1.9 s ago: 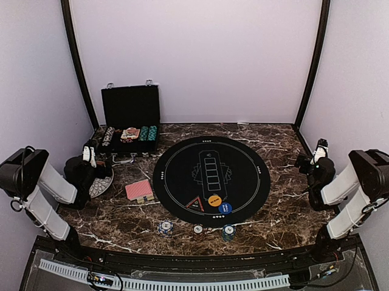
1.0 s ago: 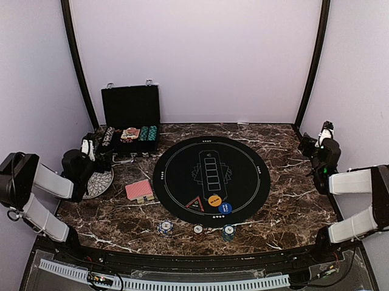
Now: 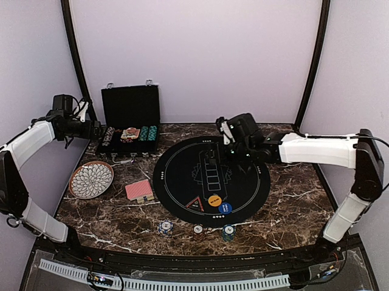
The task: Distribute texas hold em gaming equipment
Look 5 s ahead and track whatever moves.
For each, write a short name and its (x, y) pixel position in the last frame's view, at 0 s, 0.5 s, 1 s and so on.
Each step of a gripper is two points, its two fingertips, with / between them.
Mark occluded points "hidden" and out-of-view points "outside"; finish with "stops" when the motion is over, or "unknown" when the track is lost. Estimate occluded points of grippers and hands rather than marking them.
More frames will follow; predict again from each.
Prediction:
red and black triangular all-in marker: (195, 204) (195, 204) (195, 204) (195, 204) (192, 202) (182, 195) (172, 186) (162, 178) stops
left gripper: (100, 137)/(100, 124) (101, 148)/(103, 134) (102, 149)/(105, 136) (102, 148)/(106, 135) (104, 146)/(107, 132) stops
right gripper: (210, 166)/(210, 152) (196, 202)/(191, 190) (200, 213)/(191, 202) (202, 216)/(192, 205) (199, 212)/(191, 202) (191, 205)/(182, 194) (187, 197)/(179, 186) (186, 192)/(177, 180) (209, 210)/(205, 195) (213, 211)/(208, 197) (214, 206)/(209, 194)

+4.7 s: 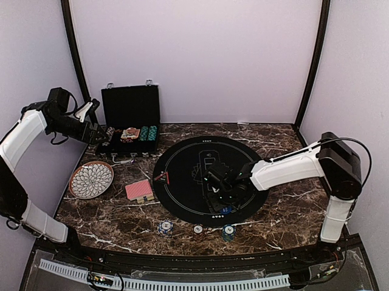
right gripper: (213, 210)/(208, 197) (214, 204)/(210, 192) (215, 189)/(212, 178) (214, 168)/(211, 158) (209, 156)/(208, 146) (210, 173)/(207, 162) (217, 202)/(211, 188) (221, 212)/(215, 200) (223, 213)/(216, 201) (223, 207)/(216, 194) (224, 222)/(215, 207)

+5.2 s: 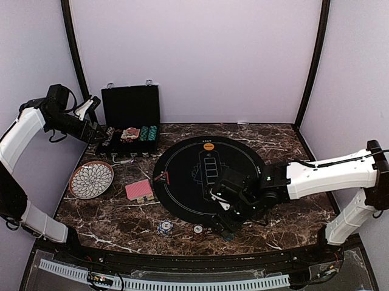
right gripper: (225, 238)/(215, 222) (228, 241)/(219, 229) (230, 240)/(221, 228) (229, 235)/(220, 223) (227, 227)/(218, 215) (228, 179)/(224, 168) (223, 158)/(221, 149) (220, 156)/(218, 147) (218, 152)/(215, 141) (215, 161)/(211, 149) (216, 194)/(209, 180)

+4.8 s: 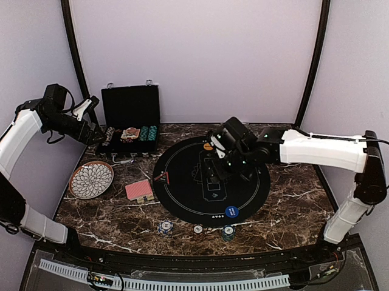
green poker chips: (229, 232) hidden hidden hidden hidden hidden hidden hidden hidden hidden (174, 189)
right gripper: (214, 183)/(208, 169) (221, 218)/(213, 203) (225, 240)/(216, 226) (226, 241)/(218, 228) (228, 240)/(219, 228) (229, 239)/(220, 227) (213, 220)/(203, 207) (179, 200)/(171, 188) (173, 196)/(165, 185) (171, 194)/(164, 182) (180, 185)/(172, 170)

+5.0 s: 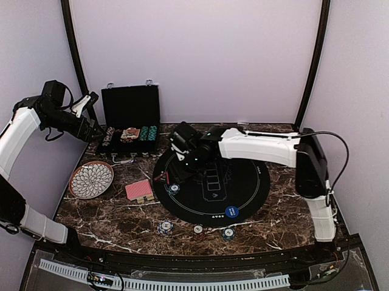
right gripper: (177, 183)/(170, 168) (223, 221)/(213, 206) (226, 240)/(217, 227) (226, 243)/(216, 230) (227, 242)/(218, 230) (227, 241)/(218, 230) (227, 241)/(218, 230) (228, 241)/(219, 229) (231, 235)/(223, 223) (237, 225)/(229, 214) (242, 215)/(236, 204)

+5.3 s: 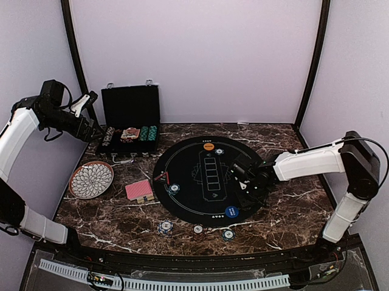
right gripper: (246, 210)/(239, 199) (226, 208)/(218, 194) (206, 209)/(196, 193) (197, 236)/(183, 221) (197, 242)/(183, 228) (198, 240)/(185, 228) (199, 238)/(186, 227) (200, 237)/(187, 225) (210, 206)/(200, 195) (224, 163)/(219, 153) (230, 152)/(227, 143)

